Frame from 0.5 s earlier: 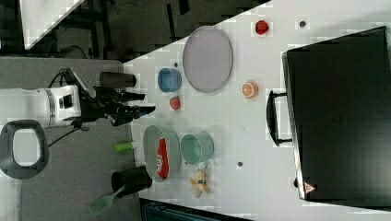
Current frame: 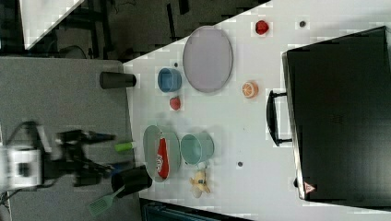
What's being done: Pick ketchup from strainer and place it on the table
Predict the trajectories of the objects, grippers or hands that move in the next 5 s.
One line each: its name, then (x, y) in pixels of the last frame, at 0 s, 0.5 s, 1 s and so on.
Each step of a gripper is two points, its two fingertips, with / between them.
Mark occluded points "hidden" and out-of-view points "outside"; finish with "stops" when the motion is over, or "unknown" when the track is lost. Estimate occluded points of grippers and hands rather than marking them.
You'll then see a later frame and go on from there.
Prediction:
red ketchup bottle: (162, 158) (162, 158) (162, 158) (163, 157) (163, 157) (163, 156) (163, 157) (155, 156) (136, 153) (117, 151) (136, 139)
black robot gripper: (115, 137)/(129, 165) (116, 145)/(127, 163) (117, 154)/(124, 161) (126, 158)/(130, 158) (144, 155)/(148, 156) (163, 152)/(165, 153) (165, 151)/(167, 152) (156, 150)/(159, 151) (139, 148)/(141, 149) (121, 146)/(124, 147) (141, 134)/(144, 135)

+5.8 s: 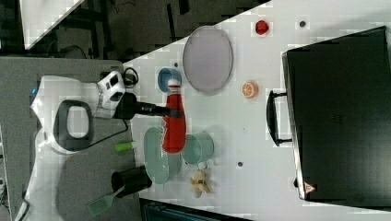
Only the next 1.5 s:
red ketchup bottle: (174, 120) (193, 123) (212, 126) (229, 128)
black robot gripper: (180, 114)/(183, 114) (194, 115)/(198, 115) (209, 116)/(212, 117) (221, 117)/(225, 118)

